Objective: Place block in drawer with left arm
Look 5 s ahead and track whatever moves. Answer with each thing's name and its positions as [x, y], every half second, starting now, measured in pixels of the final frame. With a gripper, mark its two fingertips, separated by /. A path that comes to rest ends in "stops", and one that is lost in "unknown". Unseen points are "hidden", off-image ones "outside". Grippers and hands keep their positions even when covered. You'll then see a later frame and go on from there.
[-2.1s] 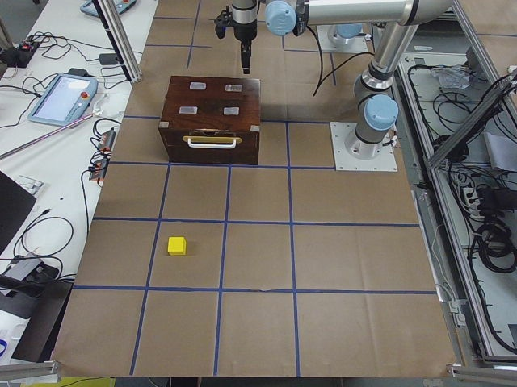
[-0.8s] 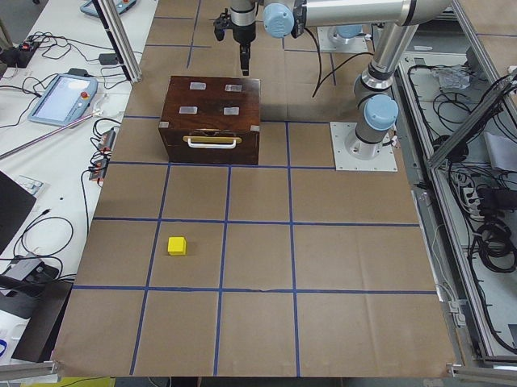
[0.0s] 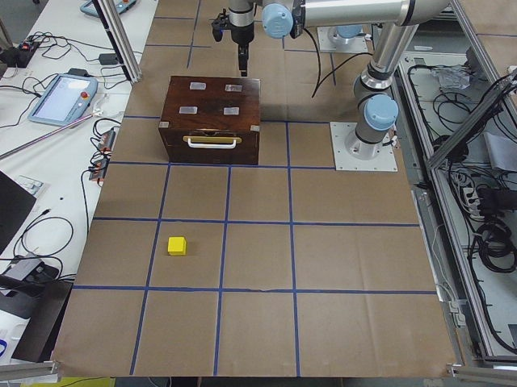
robot's left gripper: [245, 77]/[246, 61] [241, 77]/[241, 61] [231, 106]/[232, 88] [217, 144]/[218, 123] [211, 158]/[213, 135] [211, 163]/[213, 140] [211, 165]/[213, 142] [211, 165]/[212, 142] [208, 168]/[210, 144] [208, 172]/[211, 149] [213, 184]/[215, 161]

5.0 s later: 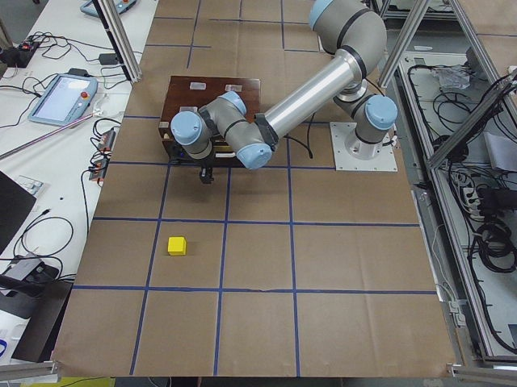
yellow block: [177, 246] [177, 246] [177, 246] [177, 246] [177, 246] [177, 246] [177, 246] [177, 246] [176, 245] [176, 233] [184, 205]
wooden drawer with white handle: [210, 131] [209, 139] [208, 150] [208, 156] stops
robot's left gripper: [213, 183]/[215, 160] [217, 194]/[218, 171] [219, 206]/[219, 181] [219, 213]/[219, 189] [208, 221]/[209, 196] [187, 248]/[189, 224] [178, 260]/[181, 236] [176, 258]/[179, 234] [176, 254]/[179, 237] [169, 246]/[172, 232] [182, 211]/[184, 197]

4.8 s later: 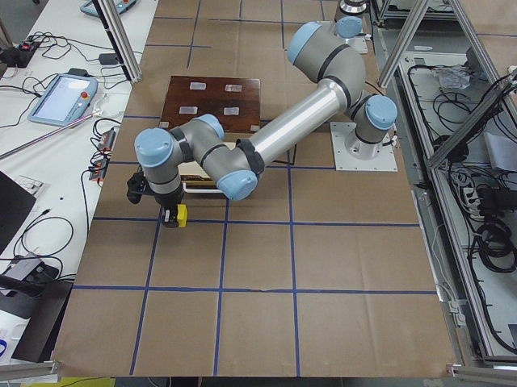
yellow block: [178, 215] [196, 184] [213, 156] stops
robot's left gripper: [174, 227]/[177, 212] [200, 180]/[202, 167] [214, 162]/[216, 150] [212, 162]/[214, 150] [211, 165]/[213, 153] [209, 167]/[212, 151] [207, 164]/[210, 147] [208, 140]/[212, 120] [220, 99]/[221, 81] [230, 76]/[230, 61] [237, 79]/[238, 64]

